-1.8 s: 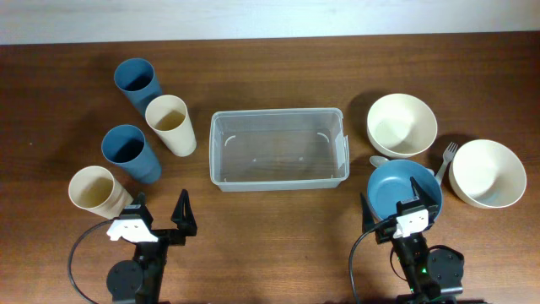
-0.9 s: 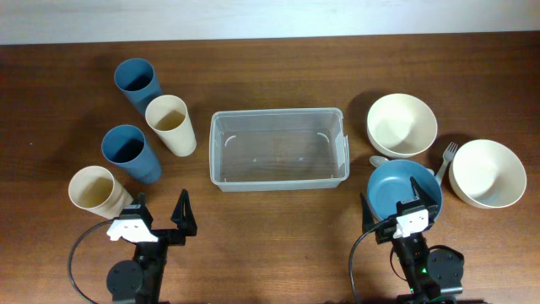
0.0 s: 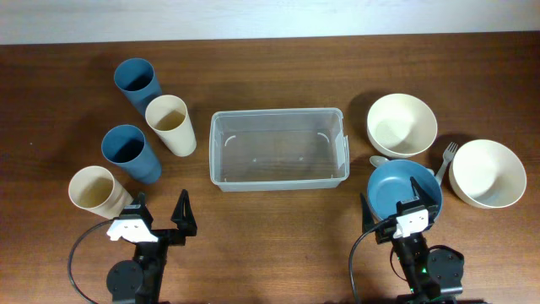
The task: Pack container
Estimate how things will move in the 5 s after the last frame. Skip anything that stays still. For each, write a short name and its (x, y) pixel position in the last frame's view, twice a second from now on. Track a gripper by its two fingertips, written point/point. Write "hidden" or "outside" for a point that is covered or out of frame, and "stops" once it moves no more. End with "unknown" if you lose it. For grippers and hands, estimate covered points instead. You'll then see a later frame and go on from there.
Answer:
robot's left gripper: (143, 192)/(184, 190) (158, 187)/(198, 194) (145, 140)/(190, 143) (170, 101)/(208, 110) (134, 147)/(177, 138) (87, 147)/(139, 134) (117, 147)/(162, 139) (132, 147)/(177, 146) (133, 155)/(170, 155) (136, 156)/(165, 156) (142, 155)/(169, 156)

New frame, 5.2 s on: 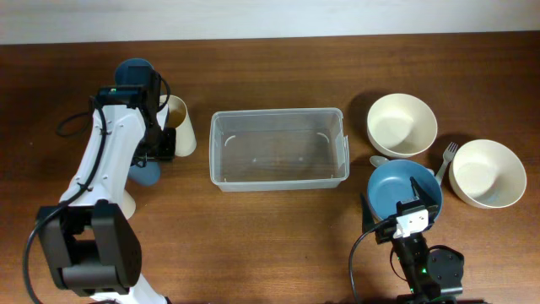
blue cup: (133, 156) (130, 157) (127, 147) (121, 141) (117, 140) (141, 117) (223, 84) (243, 109) (241, 122) (240, 127) (239, 136)
robot's left gripper: (147, 156)/(165, 157) (152, 156)/(152, 156) (150, 151)/(150, 151) (144, 135)/(145, 135) (142, 136)/(142, 136) (159, 126)/(159, 126) (243, 98)/(243, 99) (265, 114)/(265, 114) (257, 125)/(257, 125) (256, 129)/(256, 129) (257, 136)/(258, 136)

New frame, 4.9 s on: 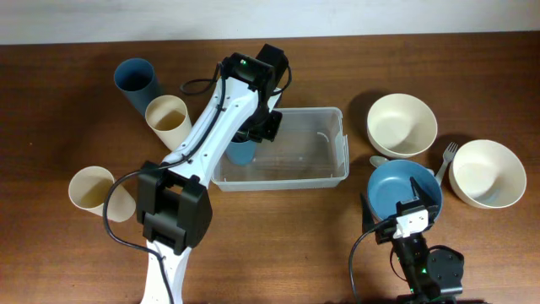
robot's left gripper: (258, 137)/(258, 137) (255, 133)/(255, 133) (249, 128)/(261, 131) (242, 128)/(266, 133) (241, 115)/(266, 121) (215, 91)/(256, 103) (120, 43)/(165, 38) (135, 43)/(175, 40) (141, 55)/(179, 52) (145, 71)/(171, 69) (155, 71)/(161, 70)

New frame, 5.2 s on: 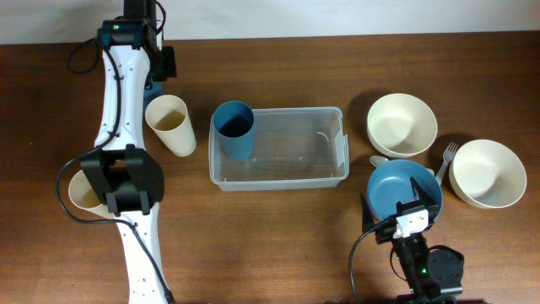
blue cup: (140, 87) (134, 87) (118, 71) (164, 51) (200, 45) (209, 68) (218, 92) (228, 112) (237, 124) (238, 126) (230, 127)
robot's left gripper: (157, 71)/(159, 70) (147, 72)/(147, 72) (133, 57)/(133, 57) (165, 34)/(165, 34) (238, 61)/(238, 61) (246, 88)/(247, 88) (244, 103)/(245, 103) (241, 104)/(241, 104) (235, 101)/(247, 106) (213, 94)/(233, 102) (150, 88)/(175, 91)

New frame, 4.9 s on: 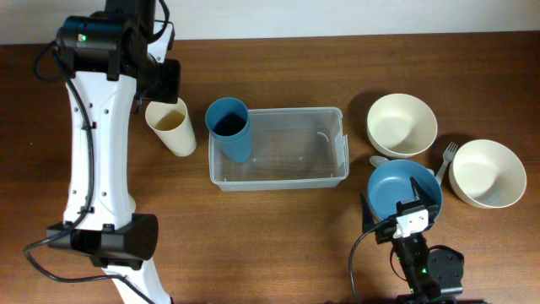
cream cup: (171, 125) (171, 125) (171, 125) (171, 125) (172, 122) (173, 114) (156, 89) (168, 97) (205, 132) (227, 153) (237, 154)
robot's left gripper: (151, 88)/(176, 91) (163, 104)/(186, 107) (141, 105)/(163, 103) (142, 115)/(163, 112) (148, 127)/(162, 125) (158, 127)/(158, 127) (133, 79)/(134, 79) (191, 124)/(192, 124) (218, 146)/(219, 146) (213, 144)/(213, 145) (221, 142)/(221, 142)

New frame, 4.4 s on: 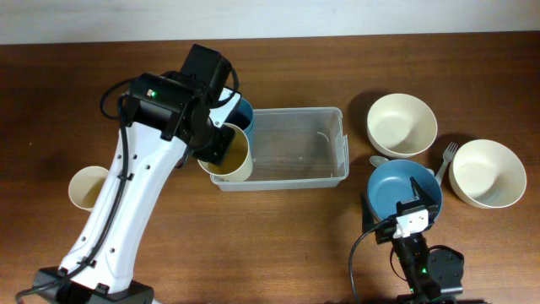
blue cup: (232, 127) hidden hidden hidden (232, 127) (232, 126) (237, 115) (241, 114) (240, 117) stops
cream cup: (225, 153) (235, 154) (245, 155) (252, 161) (243, 155) (235, 157) (239, 150) (241, 148) (241, 152) stops
robot's left gripper: (213, 147)/(213, 147) (217, 140)/(217, 141) (231, 146)/(231, 146) (239, 155)/(239, 155) (226, 153)/(227, 153) (213, 165)/(213, 165) (223, 157)/(224, 157) (228, 160)/(228, 159) (228, 167)/(229, 167) (230, 170)/(230, 170) (231, 172)/(231, 172)

